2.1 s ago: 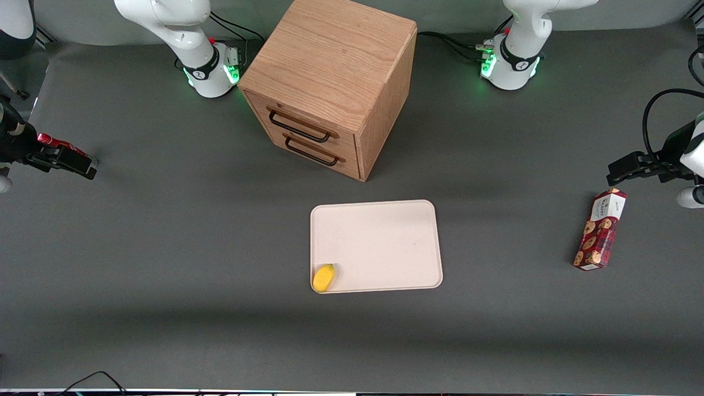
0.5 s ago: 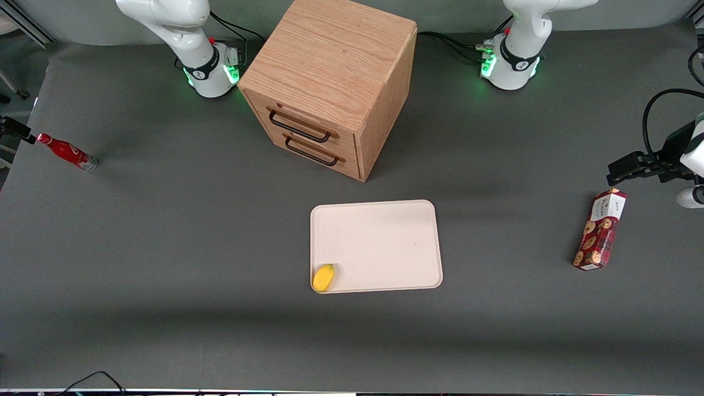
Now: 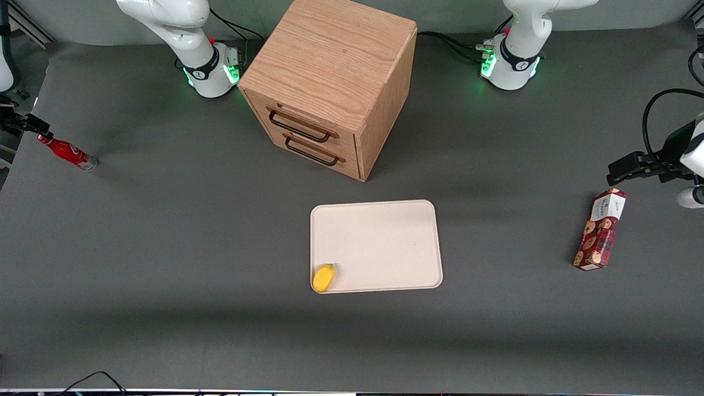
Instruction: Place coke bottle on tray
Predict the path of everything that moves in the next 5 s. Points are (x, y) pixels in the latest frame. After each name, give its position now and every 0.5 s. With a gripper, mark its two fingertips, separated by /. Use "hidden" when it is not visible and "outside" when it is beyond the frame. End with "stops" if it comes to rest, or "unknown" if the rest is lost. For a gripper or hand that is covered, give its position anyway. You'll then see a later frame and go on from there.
red coke bottle: (69, 153) (69, 153) (69, 153) (69, 153) (69, 153) (69, 153) (69, 154) (49, 161) (34, 172) (62, 186) (124, 186)
gripper: (20, 136)/(50, 139) (25, 137)/(54, 140) (31, 141)/(59, 143) (40, 146)/(59, 148) (47, 148)/(56, 149) (47, 148)/(56, 149) (47, 149)/(56, 150) (24, 154)/(34, 155) outside/(4, 168) (26, 182)/(37, 186) (91, 176)/(101, 182)

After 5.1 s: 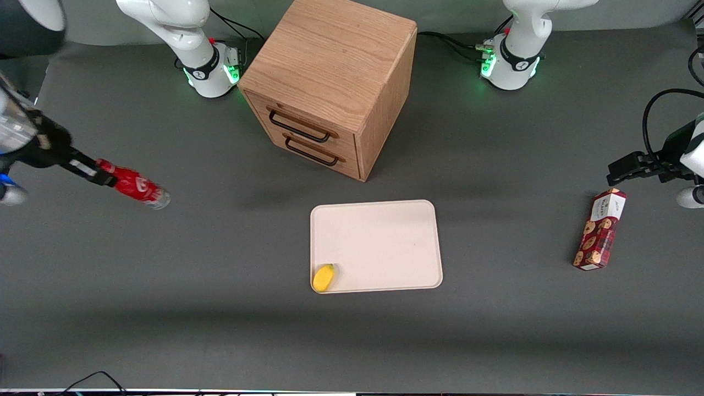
red coke bottle: (135, 186) (220, 198) (275, 212) (311, 228) (319, 238) stops
gripper: (107, 176)/(117, 183) (198, 188)/(207, 197) (264, 200)/(273, 209) (294, 218)/(302, 227) (307, 232)/(314, 240) (308, 237)/(315, 245) (311, 236)/(318, 244) (308, 237)/(315, 246) (301, 231)/(321, 252) (281, 225)/(305, 248) (198, 220)/(230, 241)

